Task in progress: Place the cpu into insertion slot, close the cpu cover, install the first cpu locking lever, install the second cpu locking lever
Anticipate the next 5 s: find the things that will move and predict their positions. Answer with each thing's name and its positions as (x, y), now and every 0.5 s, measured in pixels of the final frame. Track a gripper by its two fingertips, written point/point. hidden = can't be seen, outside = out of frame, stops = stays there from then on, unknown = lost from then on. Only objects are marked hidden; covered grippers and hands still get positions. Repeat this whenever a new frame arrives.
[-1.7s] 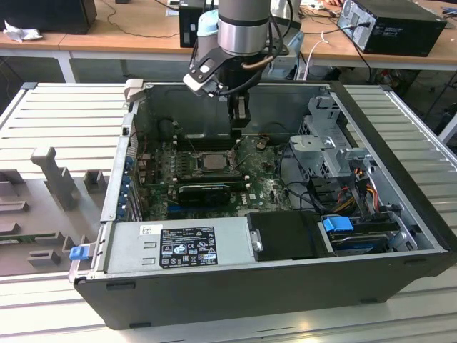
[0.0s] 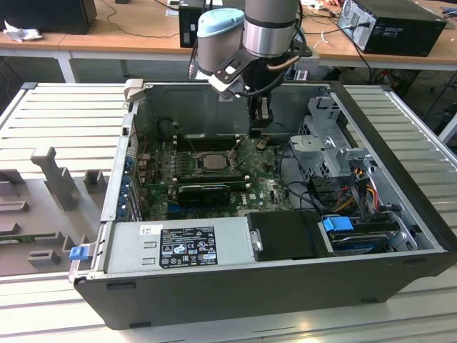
gripper: (254, 138)/(254, 138) (257, 138)/(257, 138) (260, 138)/(260, 138) (262, 142)/(262, 142) (261, 147)/(261, 146) (259, 148)/(259, 148) (255, 148)/(255, 148) (254, 148)/(254, 148) stops

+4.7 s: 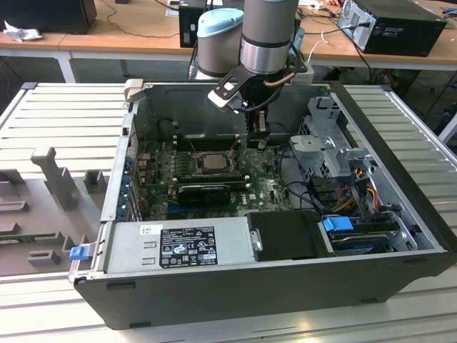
metal CPU cover: (233, 151) (233, 151) (233, 151) (232, 151) (231, 151) (231, 151) (229, 152) (222, 156) (216, 161) stops
metal CPU locking lever: (240, 161) (239, 162) (239, 162) (237, 162) (235, 161) (234, 160) (231, 161) (223, 164) (216, 168) stops
gripper: (252, 148)/(252, 148) (251, 148)/(251, 148) (249, 148)/(249, 148) (248, 148)/(248, 148) (245, 148)/(245, 148) (242, 149)/(242, 148) (238, 149)/(238, 149) (236, 152)/(236, 152) (228, 155)/(228, 155) (220, 156)/(220, 156) (214, 156)/(214, 156)

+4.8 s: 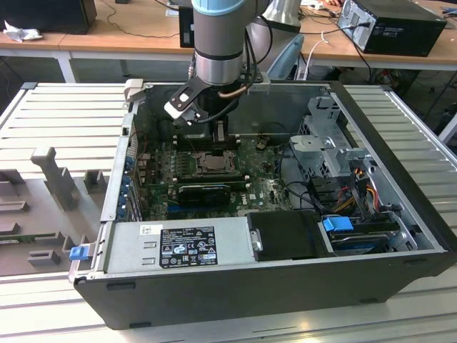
gripper: (216, 156)/(216, 156) (213, 156)/(213, 156) (212, 155)/(212, 155) (212, 155)/(212, 154) (212, 153)/(212, 152) (212, 149)/(212, 149) (212, 143)/(212, 143) (213, 138)/(213, 138) stops

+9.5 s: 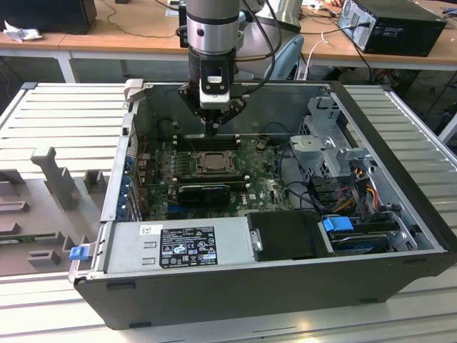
gripper: (211, 137)/(211, 136) (211, 136)/(211, 136) (211, 136)/(211, 136) (211, 136)/(210, 136) (210, 136)/(210, 136) (210, 136)/(210, 136) (209, 136)/(209, 136) (209, 136)/(209, 136) (208, 136)/(208, 136) (201, 137)/(201, 137) (202, 139)/(201, 139)

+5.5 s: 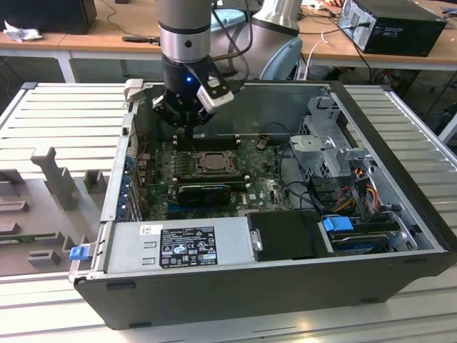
metal CPU locking lever: (190, 143) (190, 143) (190, 143) (190, 143) (191, 142) (192, 142) (194, 141) (195, 141) (198, 141) (211, 146) (211, 146)
gripper: (192, 141)/(192, 141) (176, 143)/(176, 143) (174, 138)/(174, 138) (179, 137)/(179, 137) (181, 136)/(181, 137) (184, 136)/(183, 136) (186, 136)/(186, 136) (190, 136)/(190, 136) (195, 136)/(195, 136) (198, 136)/(198, 136) (202, 136)/(202, 136)

